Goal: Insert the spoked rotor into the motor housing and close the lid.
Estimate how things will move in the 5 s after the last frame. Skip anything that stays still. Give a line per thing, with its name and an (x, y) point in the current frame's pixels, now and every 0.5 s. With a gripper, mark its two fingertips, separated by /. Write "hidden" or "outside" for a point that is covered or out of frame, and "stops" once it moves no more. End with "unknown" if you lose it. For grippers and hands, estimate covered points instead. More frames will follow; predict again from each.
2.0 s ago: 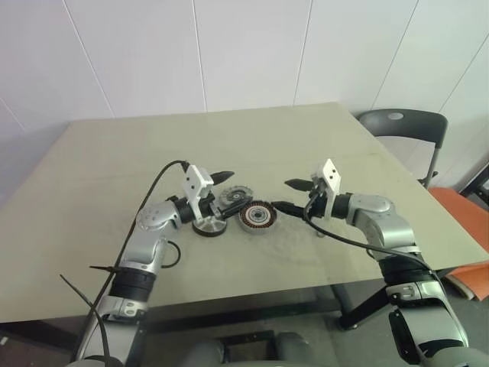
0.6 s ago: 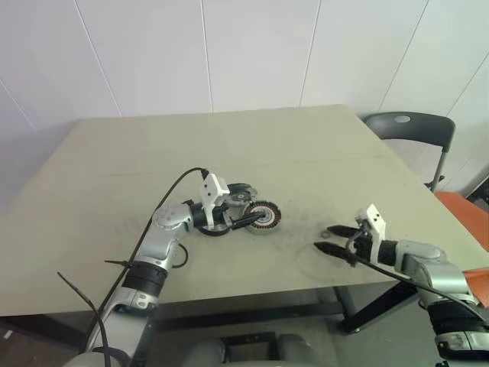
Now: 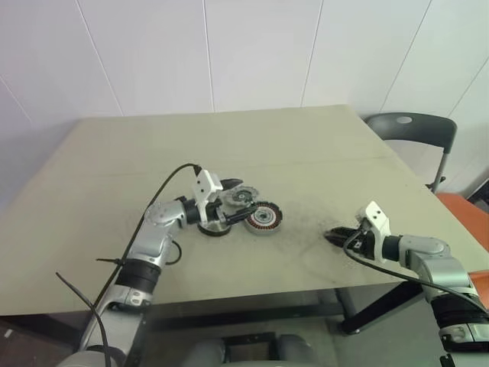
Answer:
small metal ring: (327, 235) (326, 233) (286, 207) (262, 206) (261, 205) (267, 211) (263, 215) stops
left gripper: (244, 181)/(258, 207) (243, 180)/(258, 206) (240, 179)/(257, 205) (227, 187)/(243, 213) (220, 196)/(236, 221) stops
right gripper: (325, 232)/(324, 236) (325, 231)/(323, 236) (284, 204)/(283, 209) (260, 204)/(259, 208) (258, 202)/(258, 206) (267, 206)/(264, 213) (262, 212)/(261, 216) (262, 212)/(260, 217) (262, 213)/(260, 217) (261, 213)/(260, 218) (258, 219)/(257, 222)

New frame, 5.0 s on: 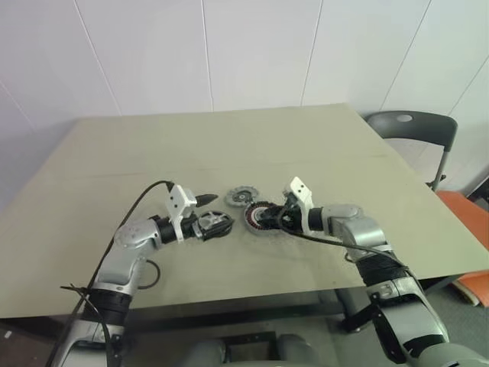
left gripper: (219, 196)/(235, 221) (222, 197)/(238, 221) (220, 196)/(236, 221) (191, 199)/(212, 206) (194, 222)/(199, 223) (201, 217)/(203, 220) (200, 221)/(203, 224) (201, 222)/(203, 224) (202, 223)/(203, 225) (202, 224)/(204, 227) (205, 219)/(207, 221)
right gripper: (258, 219)/(257, 222) (261, 208)/(260, 211) (257, 216)/(256, 219) (261, 187)/(261, 189) (283, 178)/(283, 180) (285, 175)/(285, 177) (285, 176)/(285, 178) (285, 177)/(285, 179) (286, 178)/(286, 180) (286, 179)/(286, 181) (289, 183)/(289, 185)

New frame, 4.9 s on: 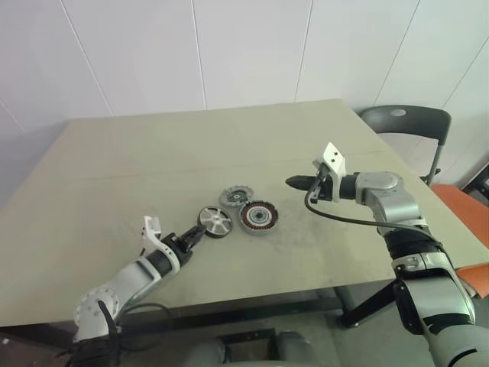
spoked rotor: (215, 222) (221, 186) (251, 200) (260, 207) (261, 210) (262, 211) (262, 212) (261, 213) (258, 215) (268, 220) (274, 222)
motor housing with copper coils: (259, 218) (259, 218) (260, 218) (260, 218) (261, 218) (261, 218) (261, 218) (261, 218) (260, 218) (267, 223) (274, 224)
round gray motor lid: (238, 196) (238, 196) (238, 196) (238, 196) (238, 197) (239, 197) (239, 198) (241, 197) (241, 196) (248, 199) (254, 200)
left gripper: (205, 226)/(206, 228) (207, 191)/(209, 194) (236, 205)/(238, 208) (245, 210)/(246, 213) (247, 212)/(248, 215) (248, 213)/(248, 216) (248, 213)/(249, 216) (250, 211)/(250, 216) (251, 209)/(251, 216) (239, 195)/(240, 198) (265, 198)/(266, 200)
right gripper: (286, 180)/(286, 183) (302, 193)/(302, 195) (306, 219)/(306, 221) (306, 226)/(306, 228) (305, 227)/(305, 229) (305, 226)/(305, 229) (305, 226)/(305, 228) (303, 225)/(303, 227) (302, 223)/(302, 226) (299, 221)/(299, 223) (298, 220)/(298, 222)

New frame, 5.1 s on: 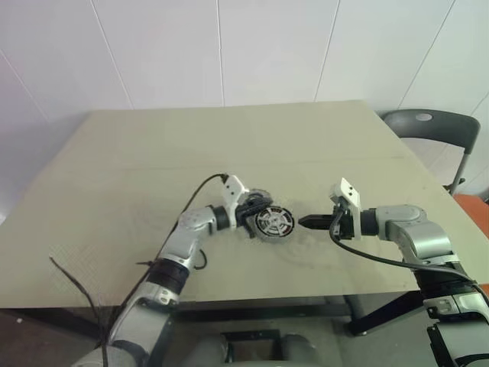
round gray motor lid: (254, 200) (254, 200) (252, 200) (251, 200) (253, 200) (252, 200) (252, 200) (252, 200) (260, 194) (287, 193) (288, 193)
left gripper: (272, 200)/(273, 202) (287, 206)/(287, 209) (278, 194)/(278, 196) (224, 205)/(226, 207) (207, 207)/(208, 210) stops
right gripper: (298, 220)/(298, 222) (298, 225)/(298, 227) (295, 223)/(295, 225) (282, 222)/(283, 225) (286, 213)/(294, 233) (287, 214)/(298, 238) (285, 214)/(294, 237) (287, 214)/(293, 239) (289, 206)/(287, 230) (278, 206)/(270, 233) (280, 201)/(277, 225)

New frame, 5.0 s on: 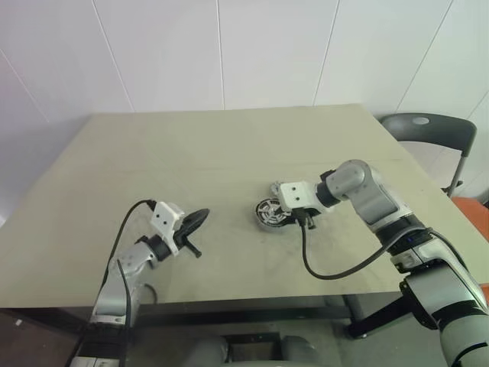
spoked rotor: (274, 213) (273, 212) (272, 211) (274, 213) (264, 231) (261, 229) (259, 229) stops
motor housing with copper coils: (274, 216) (272, 215) (271, 213) (274, 216) (264, 233) (260, 232) (259, 232) stops
round gray motor lid: (288, 193) (286, 192) (287, 192) (302, 200) (304, 227) (299, 231) (299, 233) (298, 232) stops
left gripper: (209, 209)/(209, 211) (209, 210)/(209, 213) (208, 212)/(209, 214) (207, 211)/(208, 213) (207, 212)/(208, 215) (205, 228)/(206, 230) (208, 229)/(209, 231) (213, 226)/(214, 229) (217, 224)/(218, 226) (225, 216)/(226, 218) (233, 208)/(234, 211)
right gripper: (280, 200)/(277, 225) (282, 203)/(282, 231) (284, 201)/(281, 225) (279, 205)/(273, 229) (269, 222)/(266, 248) (260, 225)/(263, 253) (274, 215)/(277, 239) (304, 214)/(304, 234) (316, 216)/(319, 236) (316, 224)/(317, 238) (315, 231)/(314, 239)

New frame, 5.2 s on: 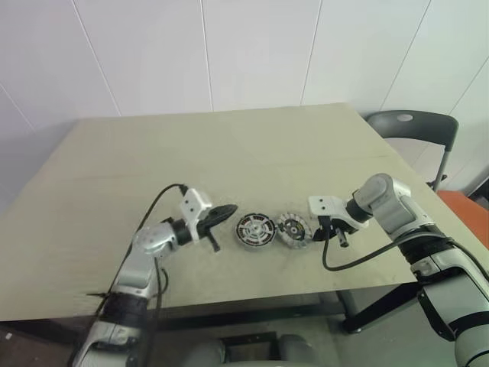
spoked rotor: (256, 230) (254, 230) (253, 230) (251, 230) (250, 230) (250, 229) (250, 229) (249, 228) stops
motor housing with copper coils: (255, 232) (253, 232) (252, 232) (250, 232) (250, 232) (249, 232) stops
round gray motor lid: (294, 231) (293, 231) (290, 230) (289, 230) (289, 230) (288, 229) (287, 229) (286, 228) (283, 223) (279, 218) (280, 219)
left gripper: (237, 205)/(238, 207) (258, 211)/(258, 213) (267, 219)/(267, 222) (269, 221)/(269, 224) (263, 218)/(263, 220) (258, 216)/(258, 218) (257, 221)/(257, 224) (251, 231)/(251, 234) (254, 230)/(254, 233) stops
right gripper: (315, 235)/(313, 240) (311, 236)/(310, 241) (309, 237)/(307, 242) (308, 238)/(306, 243) (306, 238)/(305, 243) (305, 239)/(304, 243) (305, 238)/(303, 243) (304, 237)/(303, 241) (294, 227)/(294, 230) (288, 214)/(288, 217) (300, 213)/(300, 217)

